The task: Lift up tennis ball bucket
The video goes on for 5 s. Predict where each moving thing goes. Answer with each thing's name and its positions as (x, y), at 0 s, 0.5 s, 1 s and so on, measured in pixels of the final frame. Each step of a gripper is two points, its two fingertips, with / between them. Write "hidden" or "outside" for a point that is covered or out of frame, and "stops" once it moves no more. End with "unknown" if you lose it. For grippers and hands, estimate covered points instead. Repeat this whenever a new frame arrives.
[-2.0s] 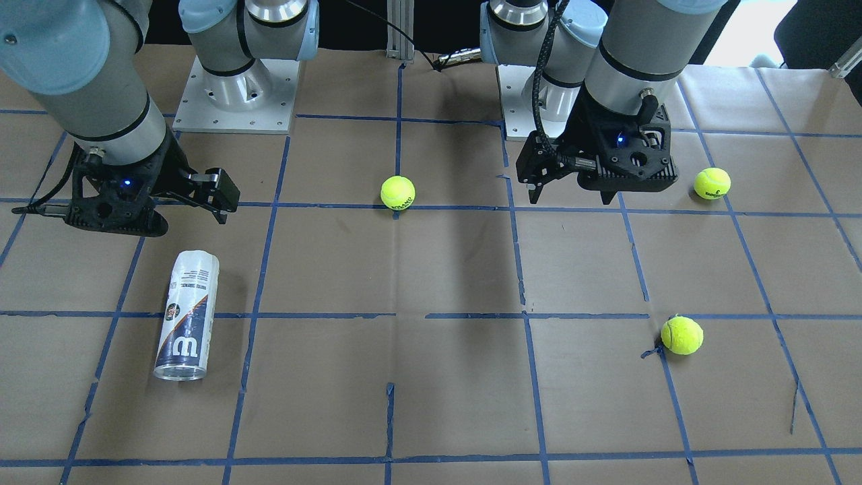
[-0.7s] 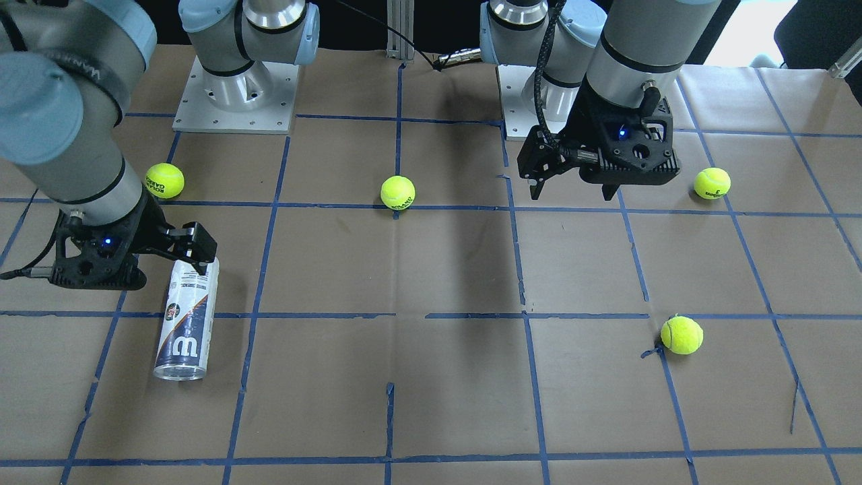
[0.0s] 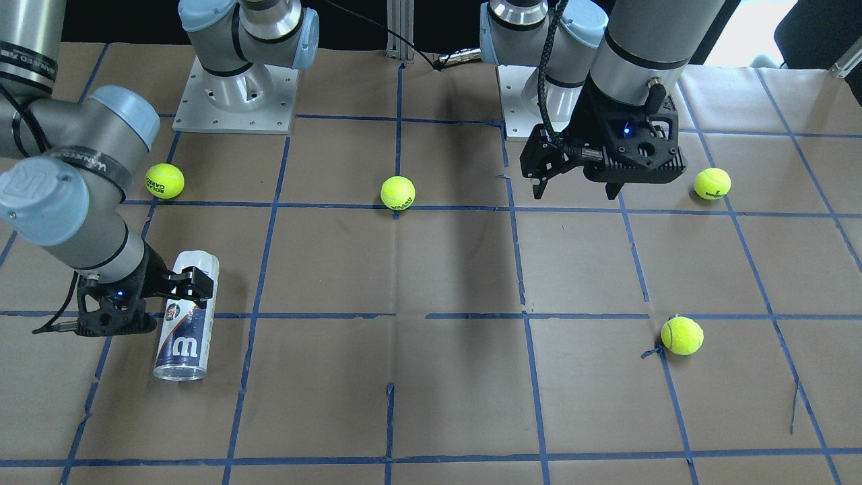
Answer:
clear tennis ball can with white and blue label: (187, 315) (186, 318) (184, 320) (210, 331) (279, 355) (348, 380) (372, 384) (381, 382) stops
robot's right gripper: (210, 306)/(155, 314) (219, 311)/(167, 322) (213, 318)/(175, 325) (212, 330)/(170, 341) (287, 344)/(250, 374) (370, 361)/(354, 399) (404, 365)/(405, 404) (400, 363)/(405, 401) (392, 348)/(399, 395) (380, 350)/(376, 402) (303, 332)/(253, 377)

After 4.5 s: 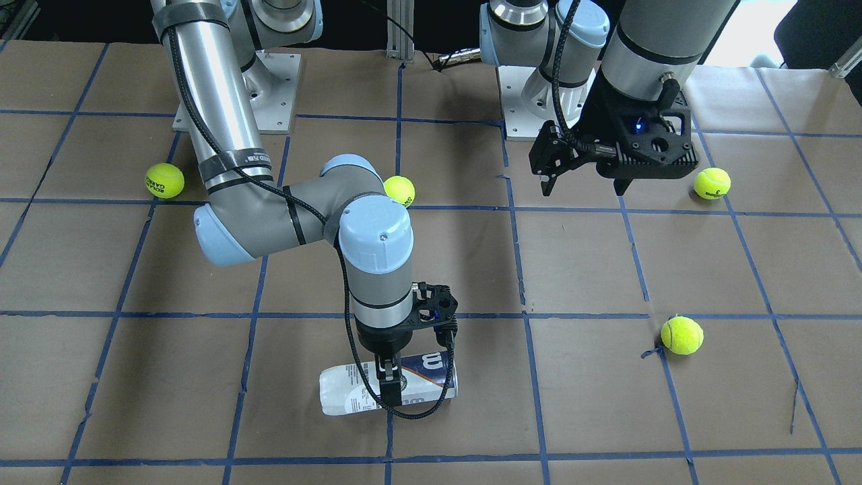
clear tennis ball can with white and blue label: (388, 384) (388, 384) (388, 384) (388, 384) (388, 384) (388, 384) (384, 386) (379, 389) (381, 385) (393, 371) (418, 376)
robot's left gripper: (613, 191)/(547, 192) (613, 192)/(546, 192) (604, 178)/(537, 178) (562, 272)/(501, 268) (520, 355)/(471, 353) (471, 357)/(429, 358) (454, 363)/(415, 364) (428, 368)/(405, 368) (408, 364)/(404, 364) (409, 349)/(406, 349) (423, 350)/(420, 350)
robot's right gripper: (379, 350)/(375, 402) (302, 331)/(250, 375) (247, 258)/(178, 265) (231, 223)/(159, 223) (229, 216)/(158, 213) (236, 214)/(166, 212) stops

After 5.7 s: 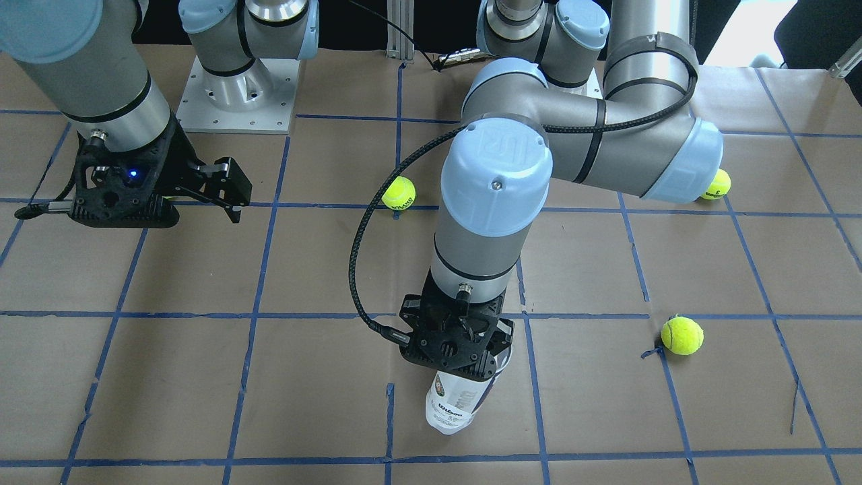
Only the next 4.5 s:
robot's left gripper: (452, 356)/(449, 355) (456, 345)/(451, 344) (472, 341)/(437, 332) (517, 252)/(445, 234) (609, 185)/(539, 178) (620, 188)/(552, 184) (622, 188)/(554, 184) (623, 188)/(554, 184) (623, 185)/(555, 181) (623, 180)/(555, 176)

